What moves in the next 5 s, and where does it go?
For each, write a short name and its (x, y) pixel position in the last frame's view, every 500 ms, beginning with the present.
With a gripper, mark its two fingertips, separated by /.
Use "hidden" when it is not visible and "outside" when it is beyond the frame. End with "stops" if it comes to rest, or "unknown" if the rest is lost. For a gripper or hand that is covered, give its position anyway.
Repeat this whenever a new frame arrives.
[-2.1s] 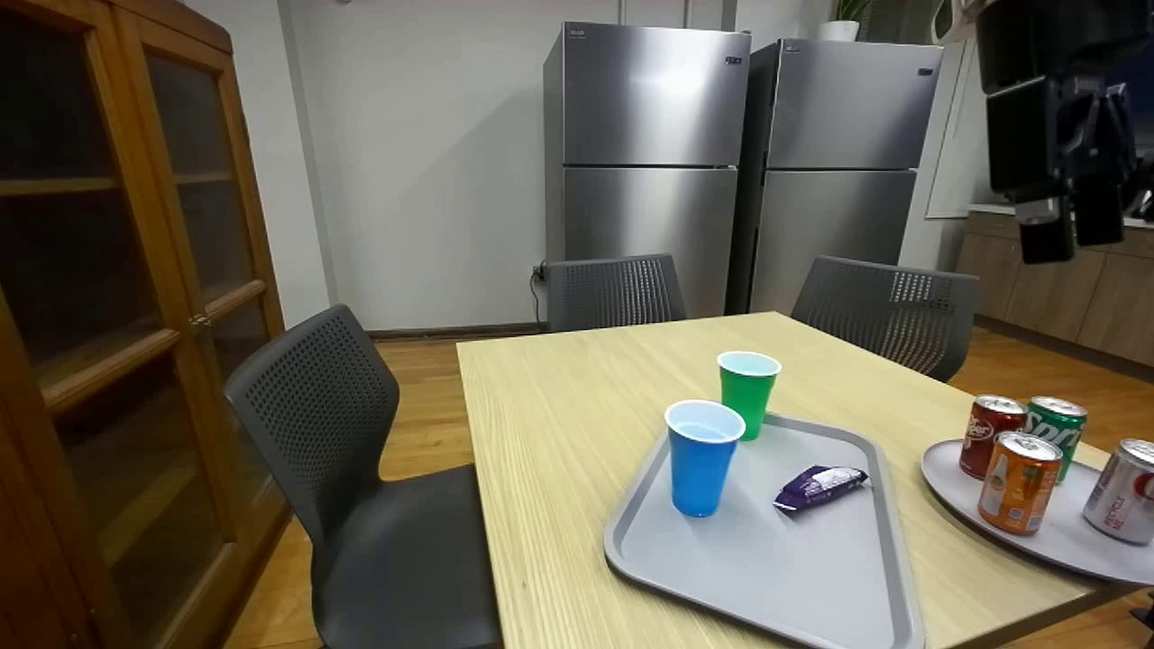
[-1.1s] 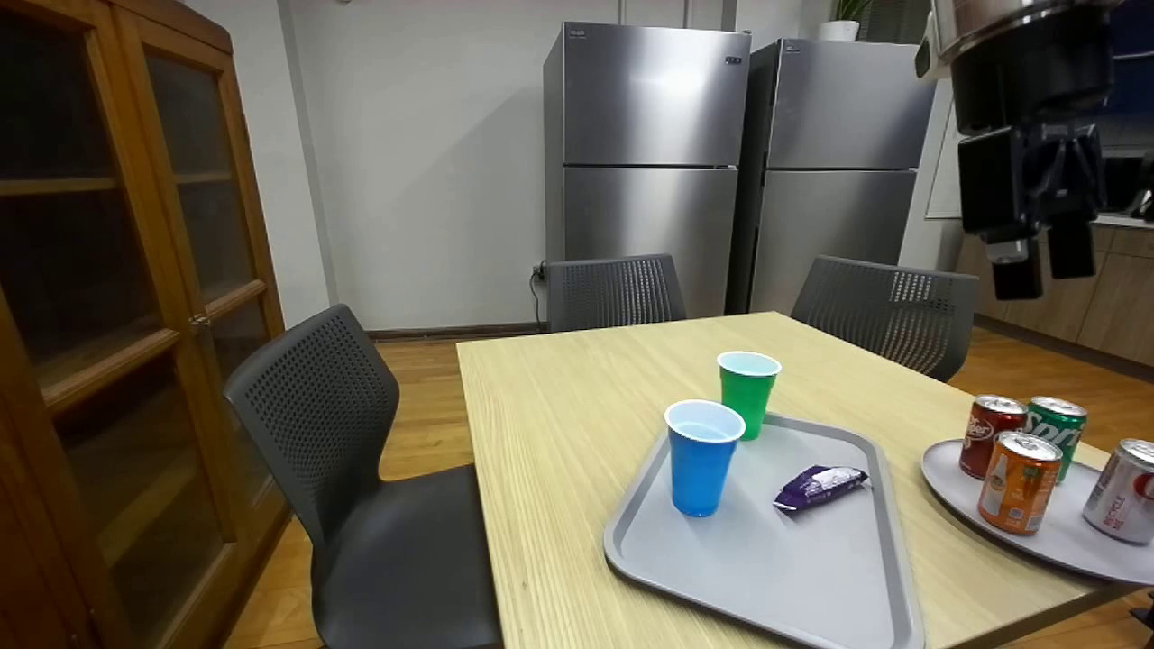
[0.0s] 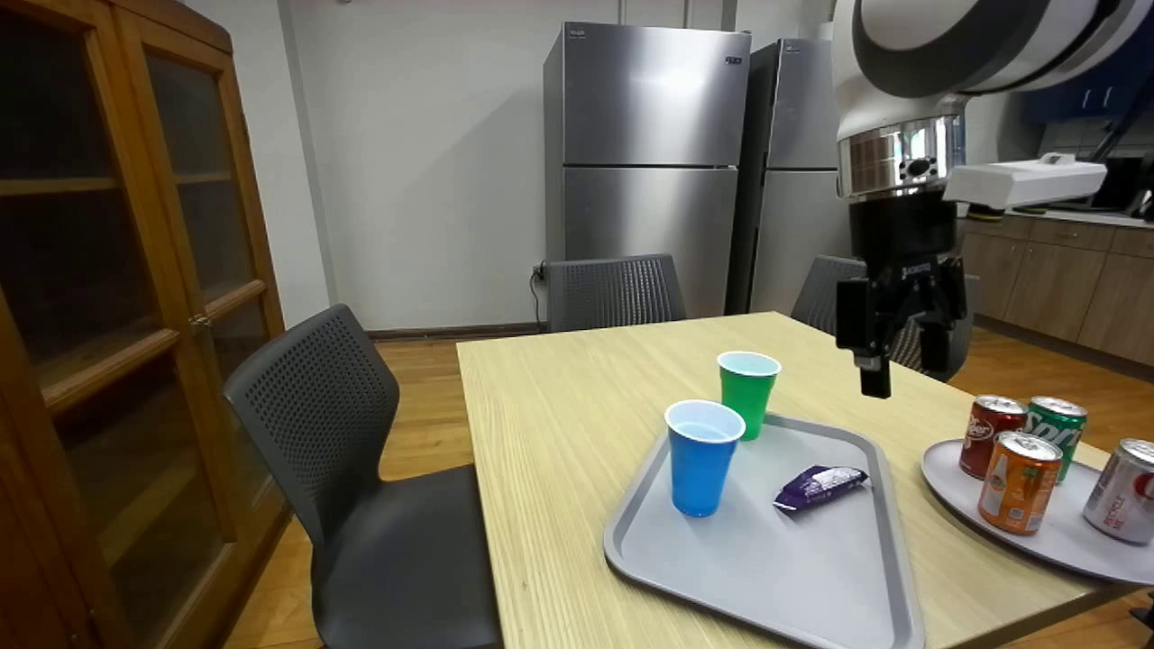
blue plastic cup: (703, 458) (703, 458) (703, 458) (703, 458) (703, 458) (703, 458) (698, 451) (679, 432) (627, 421) (577, 429) (550, 448)
gripper: (930, 370)/(881, 395) (885, 385)/(833, 409) (846, 393)/(793, 417) (798, 397)/(748, 421) (764, 401)/(715, 424) (749, 415)/(713, 431) (734, 423)/(727, 427) (710, 404)/(707, 406) (656, 388)/(653, 389) (610, 402)/(607, 403) (586, 422)/(582, 423)

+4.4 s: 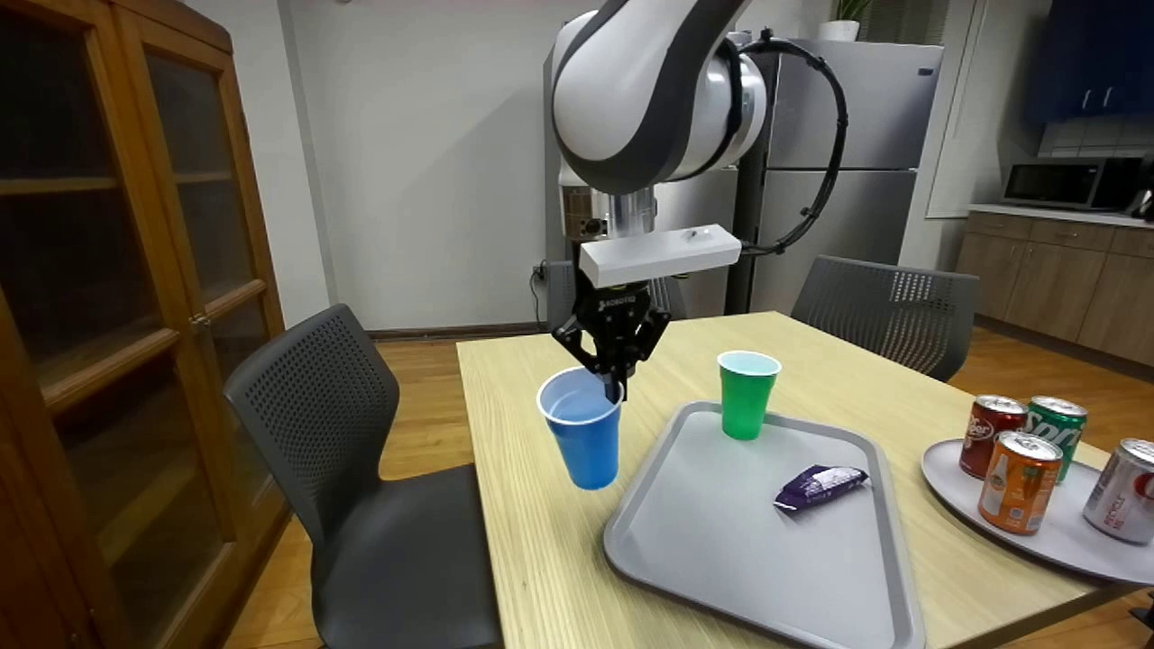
blue plastic cup: (582, 425) (554, 445) (536, 462) (548, 474) stops
gripper: (618, 398)/(614, 399) (590, 418)/(586, 419) (572, 432)/(568, 434) (590, 418)/(546, 431) (611, 377)/(543, 393) (672, 353)/(608, 370) (743, 331)/(684, 347) (775, 320)/(718, 333) (780, 327)/(724, 338) (780, 325)/(723, 336) (766, 331)/(708, 340)

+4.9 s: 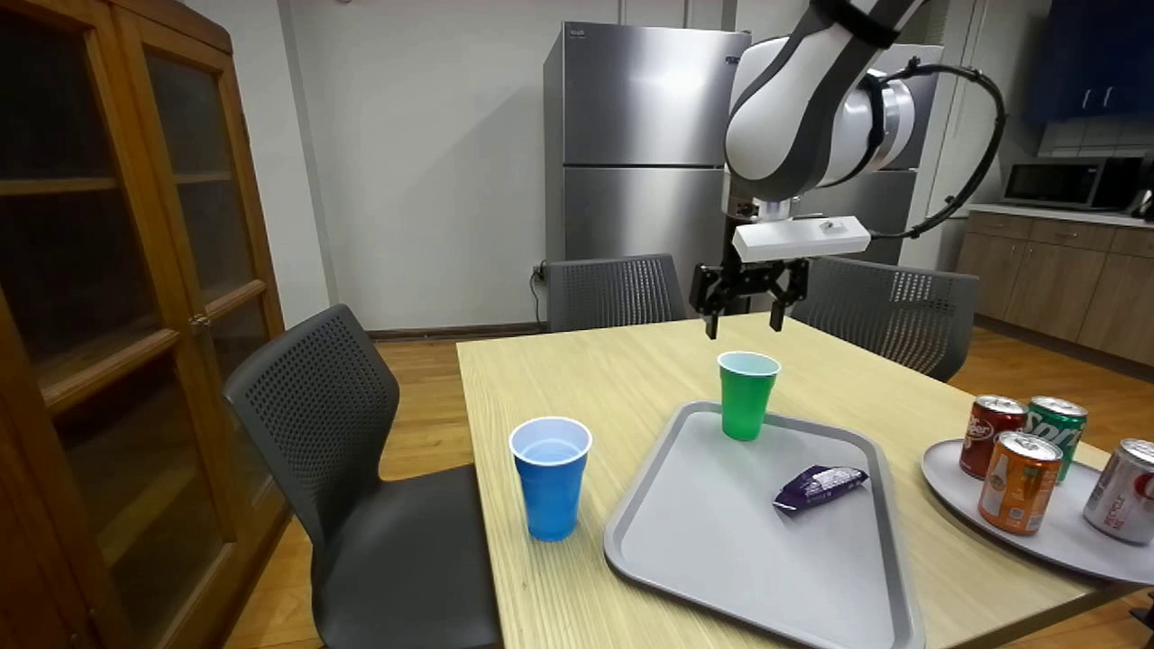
green plastic cup: (747, 395) (747, 395) (747, 395) (746, 395) (743, 395) (740, 395) (747, 388) (770, 372) (793, 356) (814, 360) (821, 372)
gripper: (771, 328)/(714, 338) (755, 337)/(699, 347) (745, 346)/(691, 357) (741, 360)/(689, 372) (733, 373)/(697, 383) (713, 379)/(708, 381) (712, 376)/(710, 377) (728, 352)/(725, 352) (766, 336)/(764, 336) (793, 343)/(790, 344) (797, 356)/(794, 356)

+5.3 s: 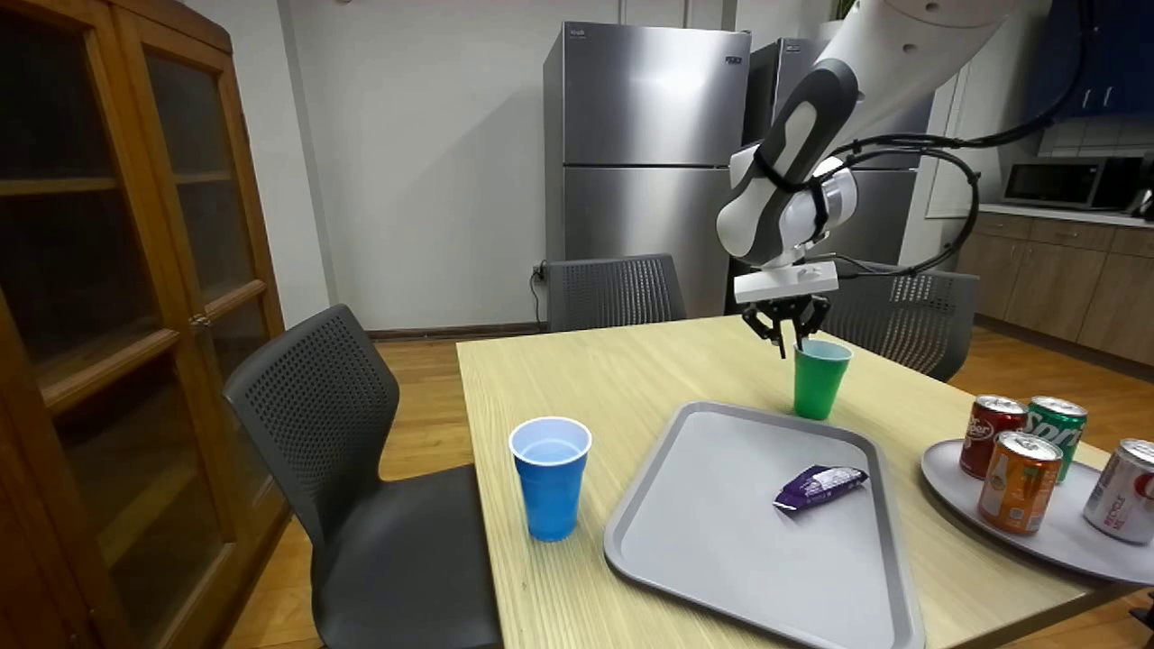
gripper: (801, 354)/(786, 357) (789, 333)/(744, 339) (780, 346)/(724, 355) (793, 384)/(732, 389) (818, 435)/(752, 430) (849, 478)/(780, 459) (856, 495)/(786, 469) (855, 494)/(786, 468) (859, 494)/(791, 468) (859, 500)/(795, 475) (835, 496)/(811, 486)

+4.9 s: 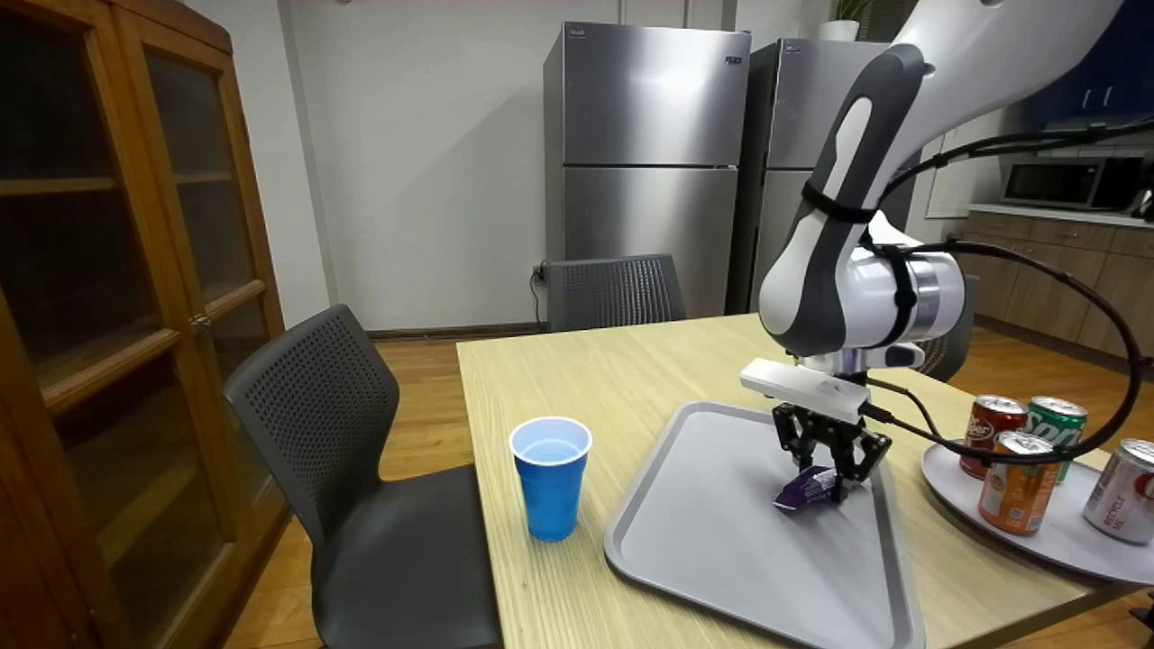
purple snack packet: (819, 487) (806, 471) (779, 416) (723, 385) (664, 379) (635, 395) (620, 414) (616, 422) stops
gripper: (842, 499)/(807, 485) (829, 484)/(816, 479) (797, 423)/(786, 420) (741, 388)/(730, 386) (676, 380)/(665, 379) (647, 398)/(636, 398) (631, 416)/(622, 417) (626, 423)/(617, 424) (634, 406)/(599, 411) (647, 370)/(595, 377) (678, 347)/(625, 352)

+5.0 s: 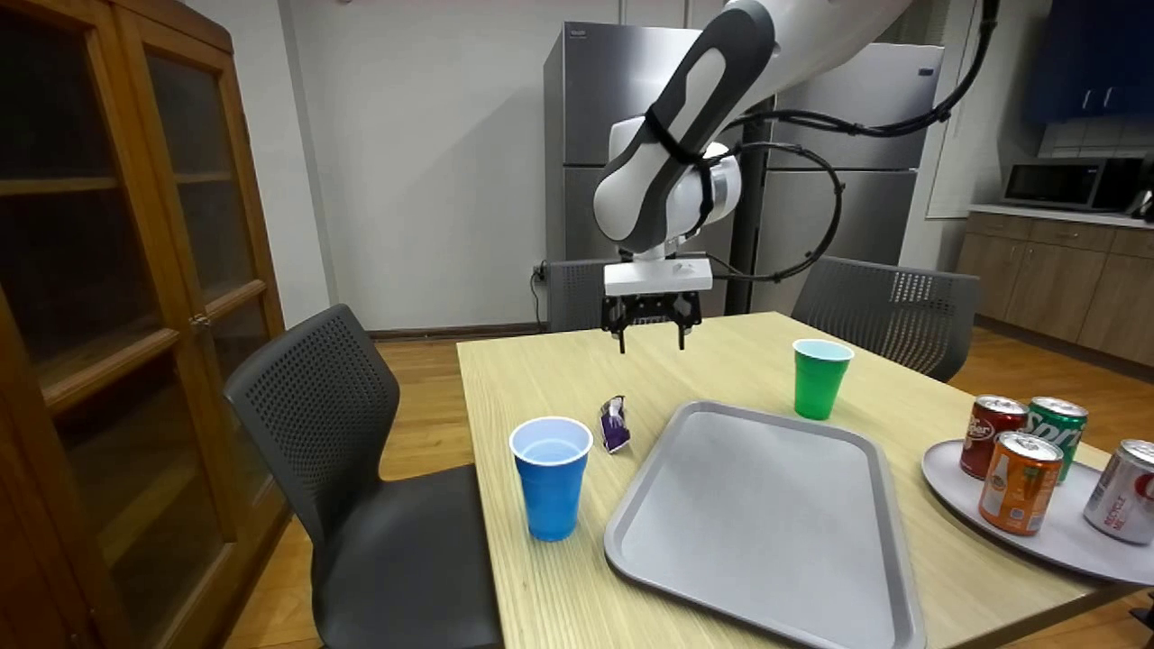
gripper: (678, 347)/(625, 352) (731, 333)/(674, 337) (797, 332)/(734, 332) (860, 346)/(793, 344) (911, 367)/(840, 361) (970, 387)/(894, 376) (1028, 416)/(946, 401) (1059, 433)/(973, 415) (1058, 434)/(972, 415) (1038, 428)/(957, 401) (1069, 448)/(984, 413)

